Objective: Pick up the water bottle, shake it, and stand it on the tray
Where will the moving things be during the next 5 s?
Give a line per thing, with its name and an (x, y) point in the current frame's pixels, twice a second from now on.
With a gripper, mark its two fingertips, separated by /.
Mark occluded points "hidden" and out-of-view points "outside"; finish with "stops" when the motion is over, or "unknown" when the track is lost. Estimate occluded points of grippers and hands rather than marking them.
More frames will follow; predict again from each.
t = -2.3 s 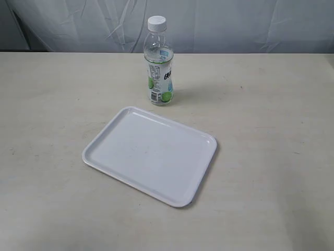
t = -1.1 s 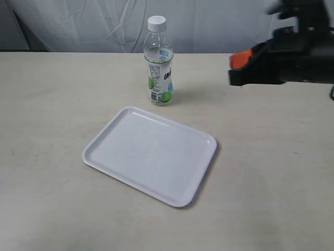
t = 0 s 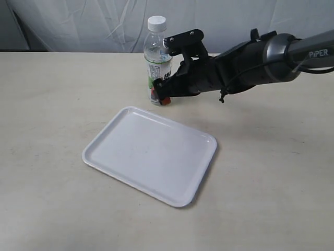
clear water bottle with white cap: (159, 62) (159, 62) (159, 62) (156, 63) (153, 64) (153, 64) (152, 64) (147, 63) (143, 63) (145, 58) (148, 53)
robot's right gripper: (155, 93)/(189, 77) (142, 88)/(175, 70) (139, 81)/(173, 63) (146, 79)/(165, 70) (145, 80)/(163, 71) (139, 85)/(172, 68) (132, 80)/(165, 64) (133, 78)/(153, 69) (130, 76)/(150, 68) (149, 65)/(172, 56) (133, 65)/(161, 55)

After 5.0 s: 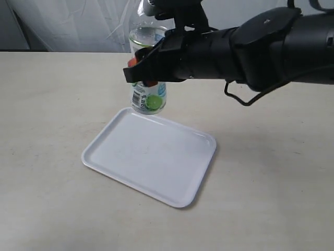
clear water bottle with white cap: (148, 53) (147, 56) (149, 57) (155, 58) (147, 74) (152, 61) (157, 48) (157, 26) (145, 50) (135, 90) (136, 103)
robot's right gripper: (133, 65)/(161, 55) (143, 64)/(172, 56) (139, 75)/(166, 66) (137, 63)/(165, 51) (122, 45)/(152, 32) (124, 60)/(153, 47) (133, 68)/(163, 57) (148, 52)/(179, 43) (133, 76)/(162, 62) (118, 111)/(142, 92) (125, 121)/(146, 103)

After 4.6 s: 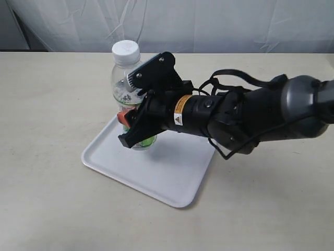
clear water bottle with white cap: (133, 98) (136, 105) (139, 107) (140, 106) stops
robot's right gripper: (119, 116)/(142, 97) (126, 124)/(146, 106) (126, 124)/(146, 106) (123, 124)/(151, 101) (126, 128)/(155, 105) (134, 136)/(162, 113) (167, 139)/(168, 138) (232, 192)/(233, 191) (331, 102)/(332, 102) outside outside

